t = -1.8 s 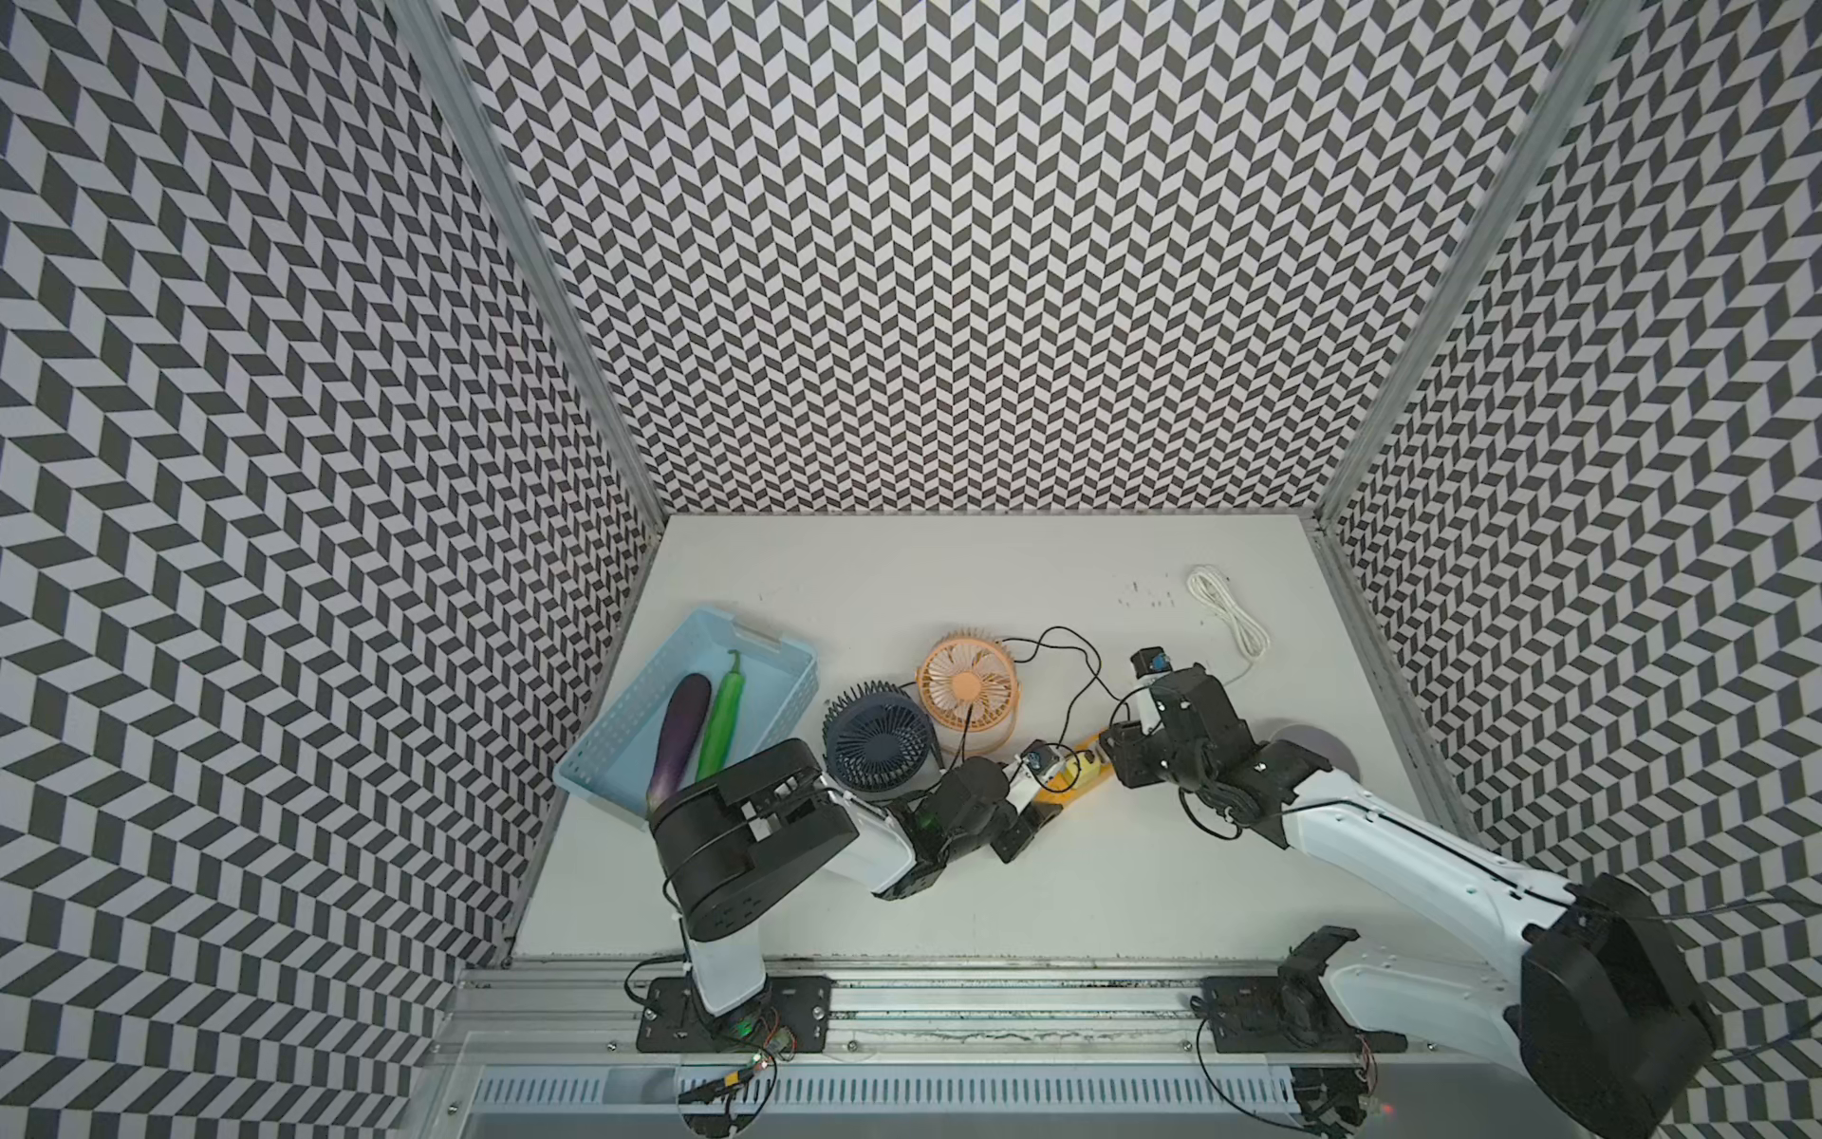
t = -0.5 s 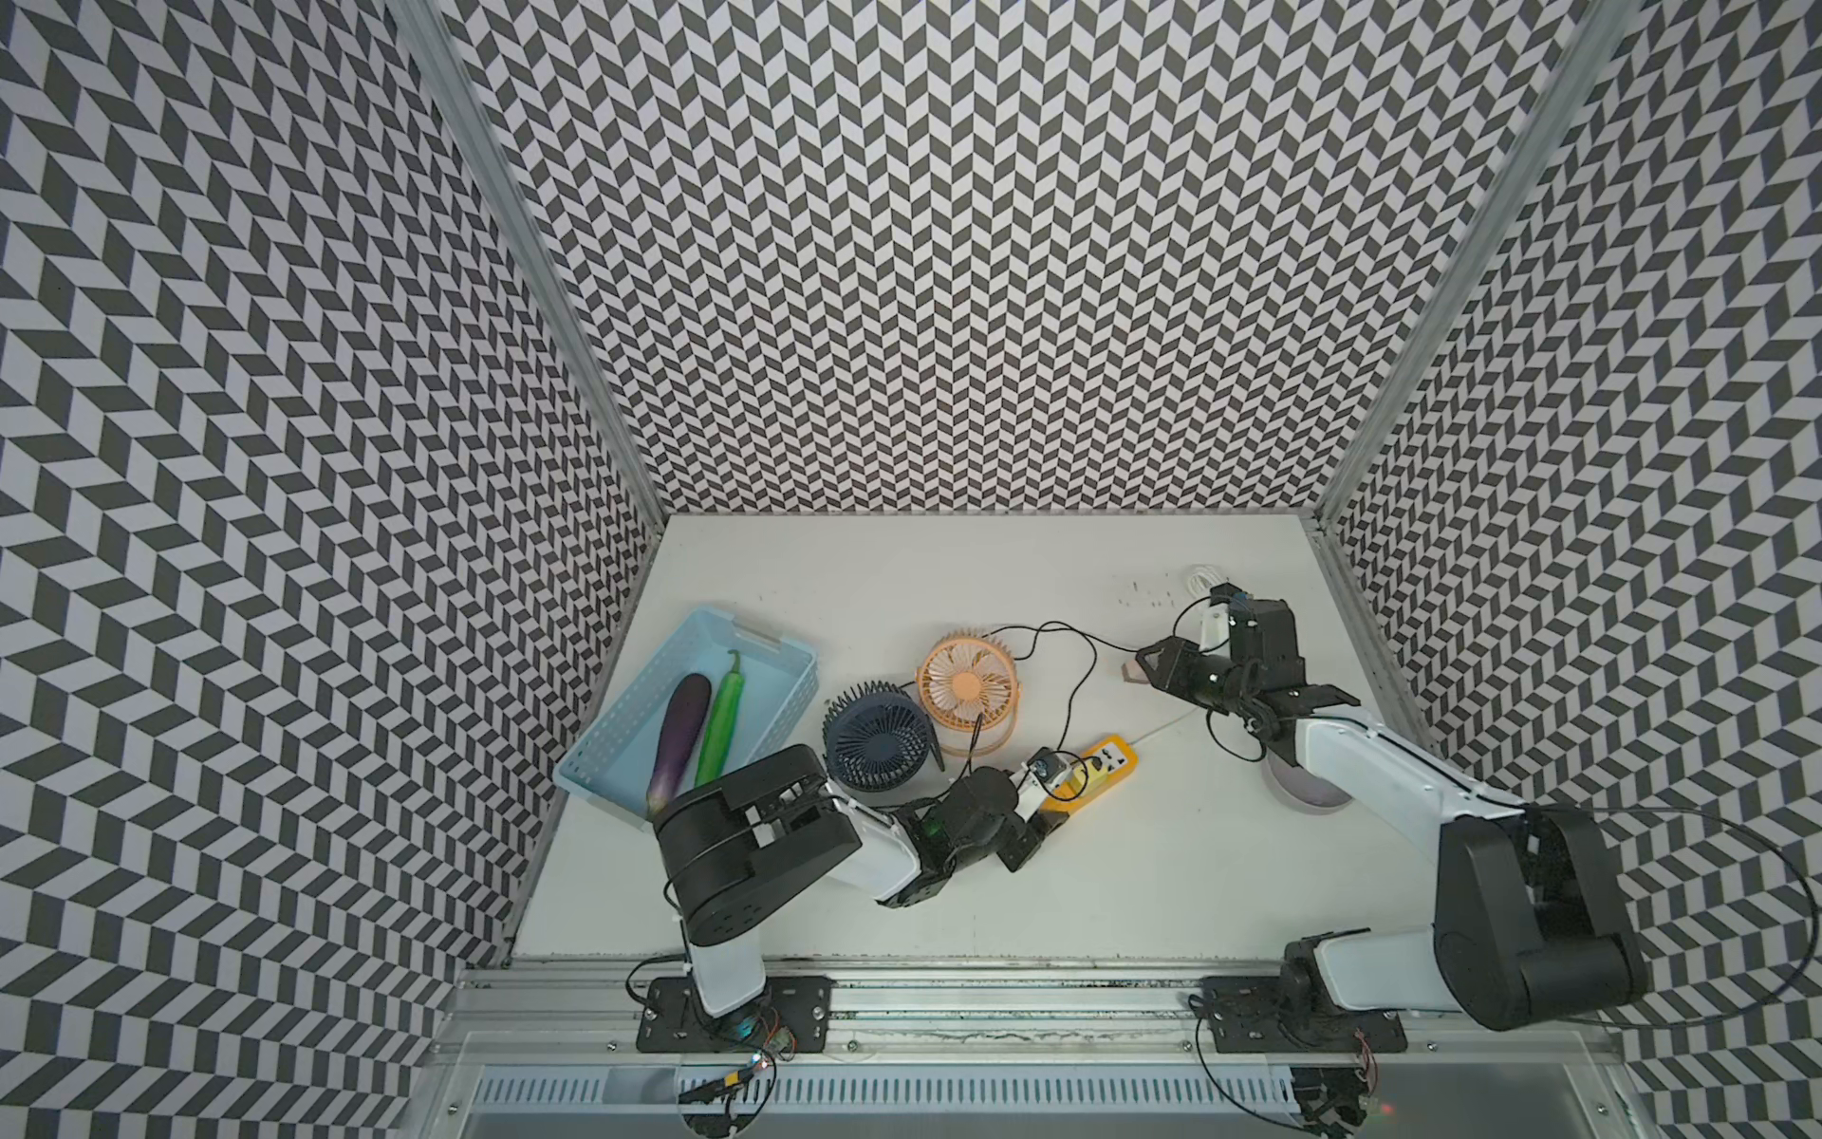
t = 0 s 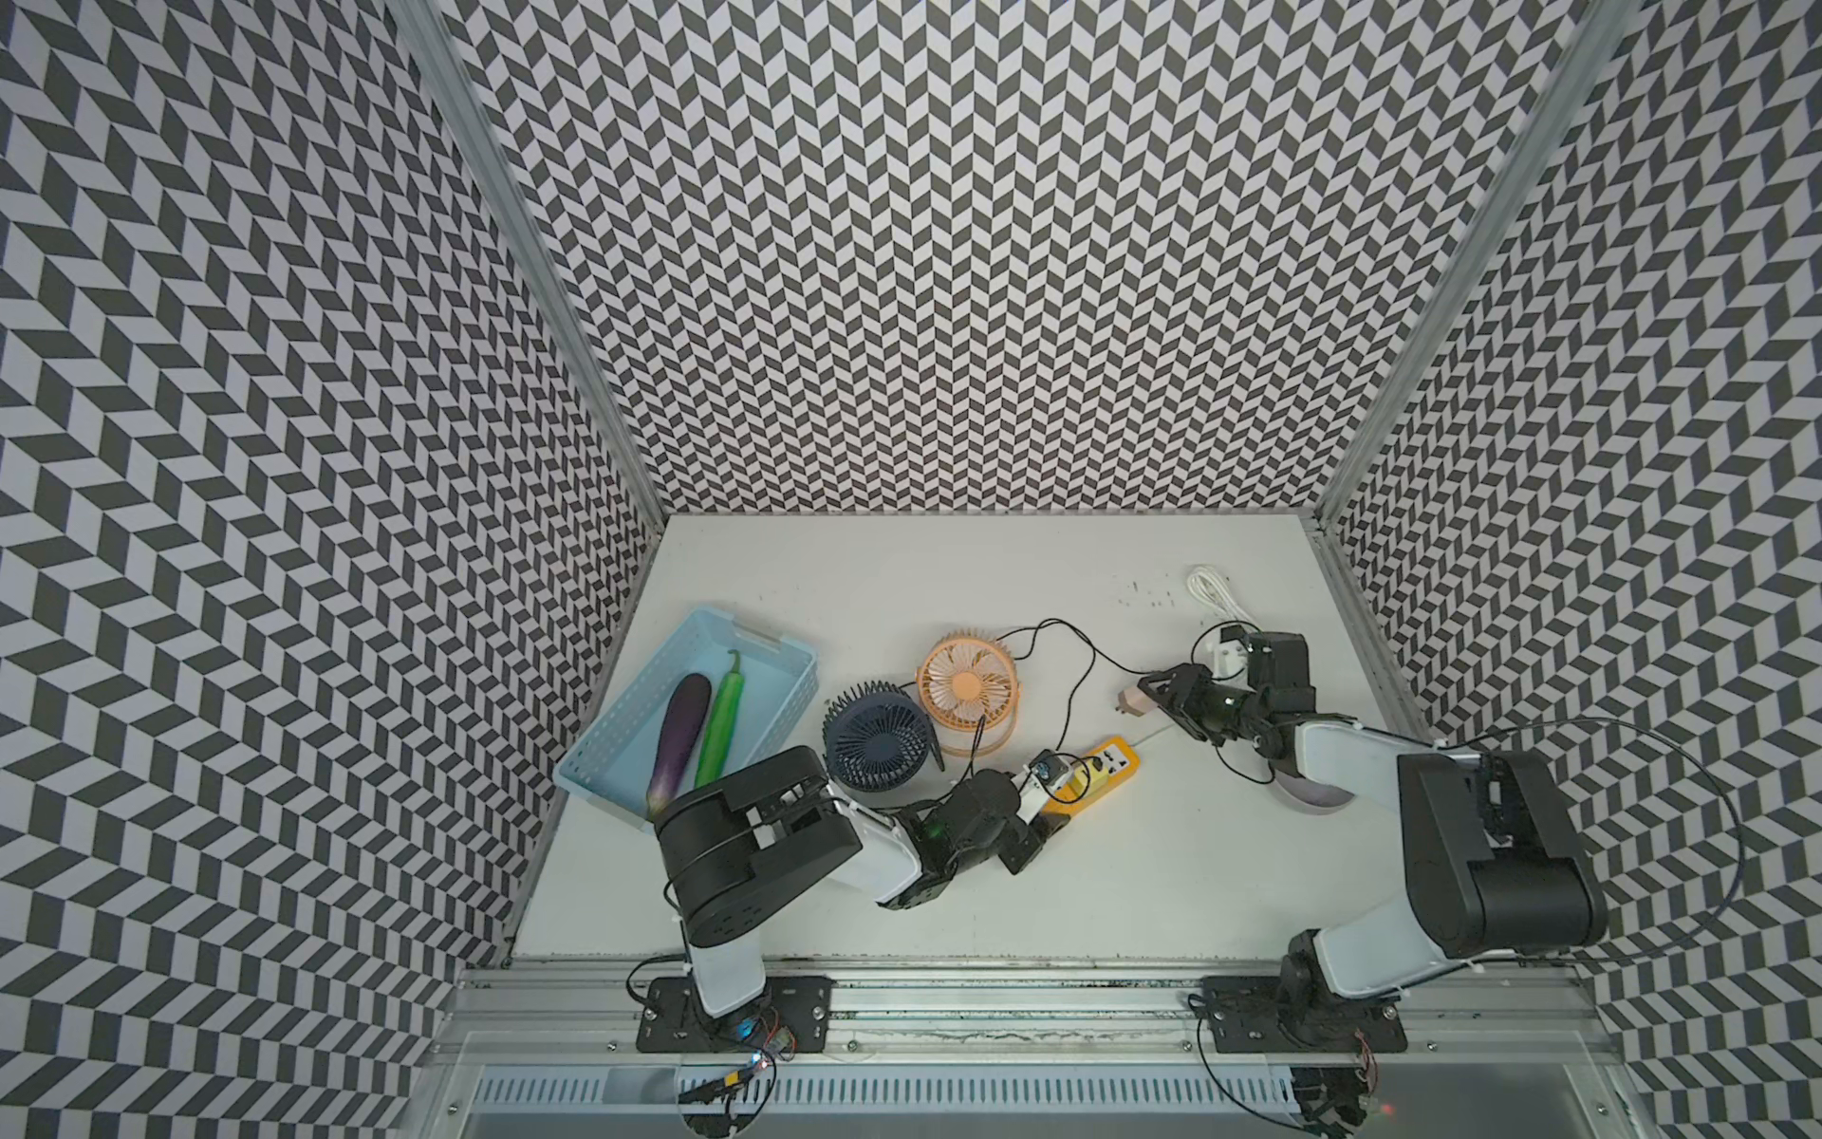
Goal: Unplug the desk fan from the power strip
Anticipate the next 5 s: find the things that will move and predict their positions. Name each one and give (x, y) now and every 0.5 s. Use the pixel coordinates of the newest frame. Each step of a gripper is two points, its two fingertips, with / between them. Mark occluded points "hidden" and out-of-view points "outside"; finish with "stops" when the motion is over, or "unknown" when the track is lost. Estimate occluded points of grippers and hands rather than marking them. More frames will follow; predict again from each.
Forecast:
robot's right gripper: (1141, 682)/(1157, 698) (1144, 670)/(1165, 700) (1161, 661)/(1184, 689) (1156, 696)/(1188, 712) (1130, 758)/(1165, 765) (1103, 784)/(1140, 782) (1077, 798)/(1117, 784) (1071, 775)/(1105, 762) stops

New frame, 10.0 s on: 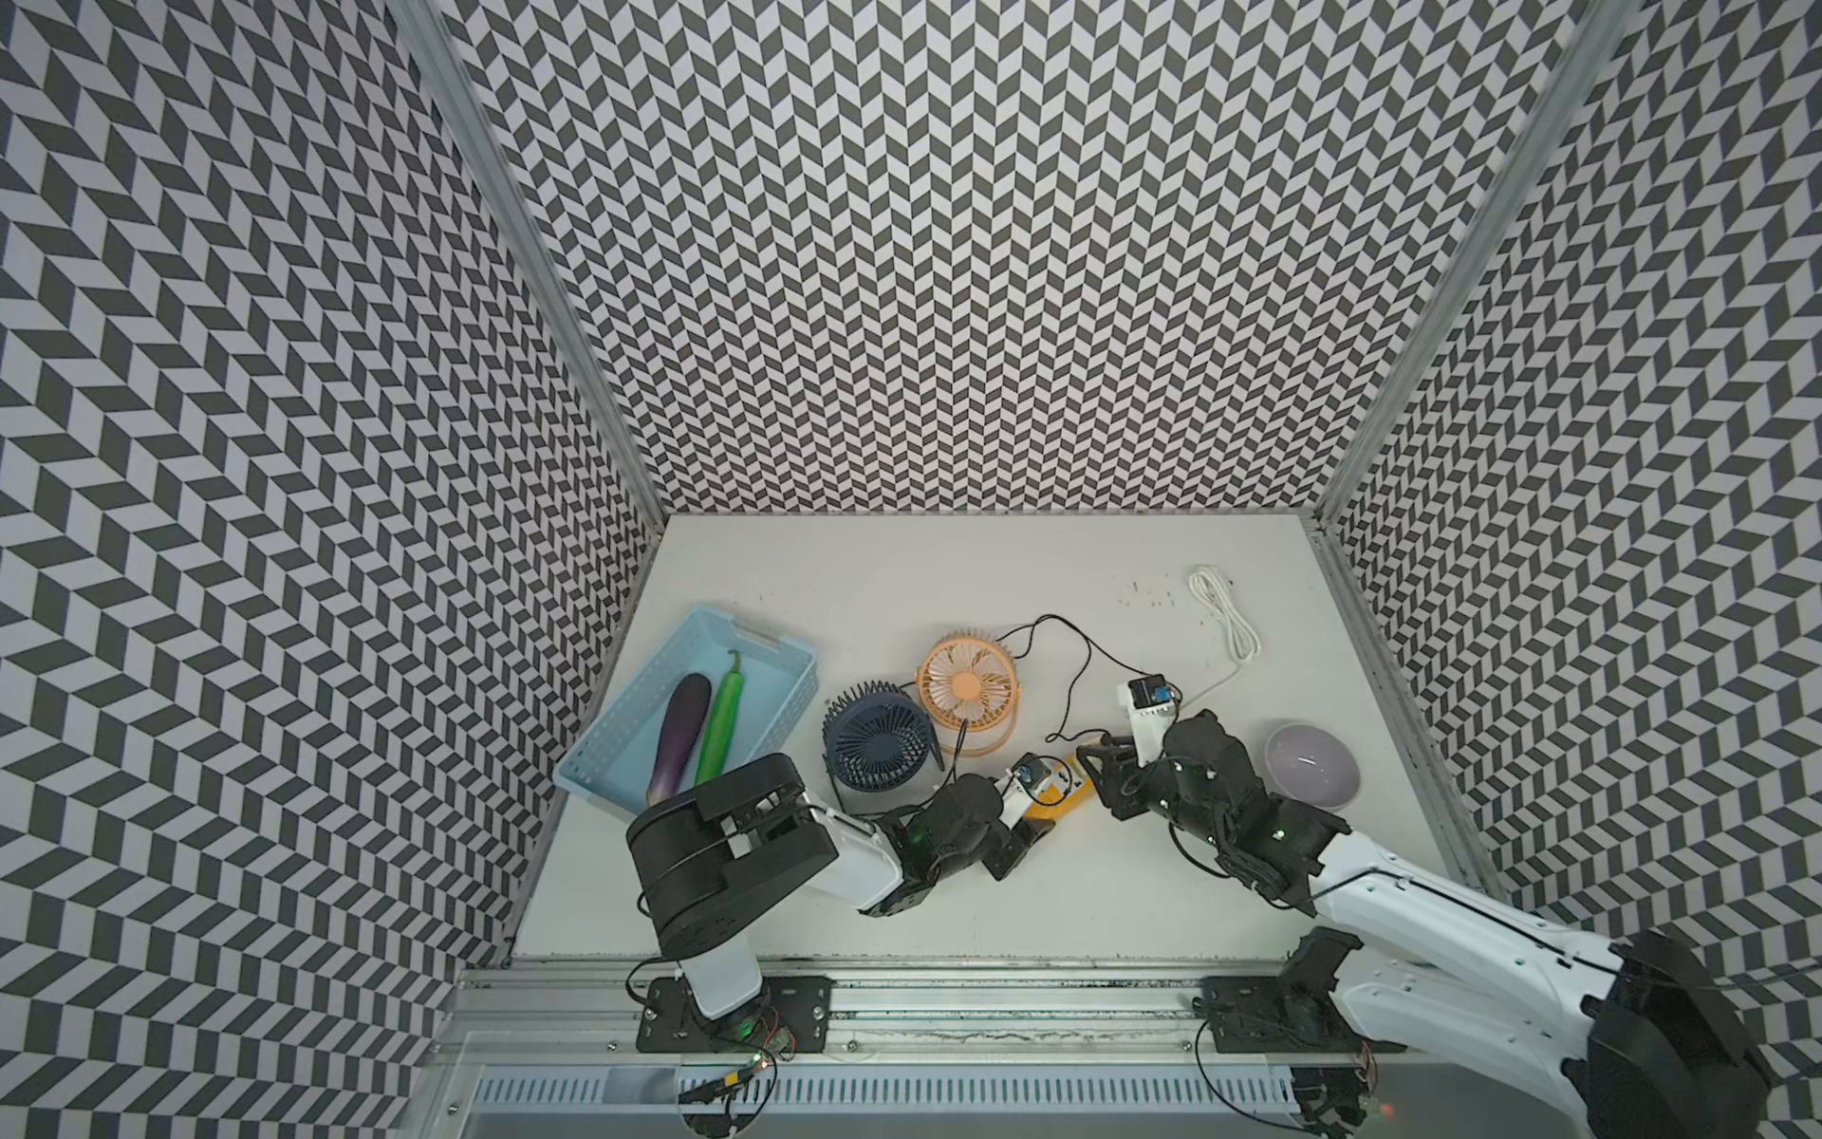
yellow plug adapter: (1090, 757) (1099, 740) (1104, 689) (1090, 703) (1089, 719) (1087, 725) (1086, 715) stops
orange power strip: (1068, 792) (1065, 800) (1079, 809) (1079, 809) (1079, 809) (1088, 805) (1111, 795) stops
robot's left gripper: (1023, 795)/(1045, 821) (1025, 808)/(1048, 836) (1030, 821)/(1052, 850) (1029, 820)/(1051, 849) (1029, 820)/(1051, 849) (1032, 819)/(1054, 847) (1068, 803)/(1089, 831) (1065, 781)/(1101, 825) (1040, 731)/(1101, 787) (954, 586)/(1032, 612) (717, 599)/(793, 589)
robot's right gripper: (1080, 751)/(1107, 743) (1092, 730)/(1119, 725) (1100, 678)/(1125, 681) (1085, 687)/(1106, 695) (1088, 712)/(1106, 724) (1092, 696)/(1119, 713) (1127, 680)/(1156, 695) (1133, 686)/(1179, 708) (1135, 674)/(1181, 694) (1154, 593)/(1208, 616) (1214, 578)/(1287, 600)

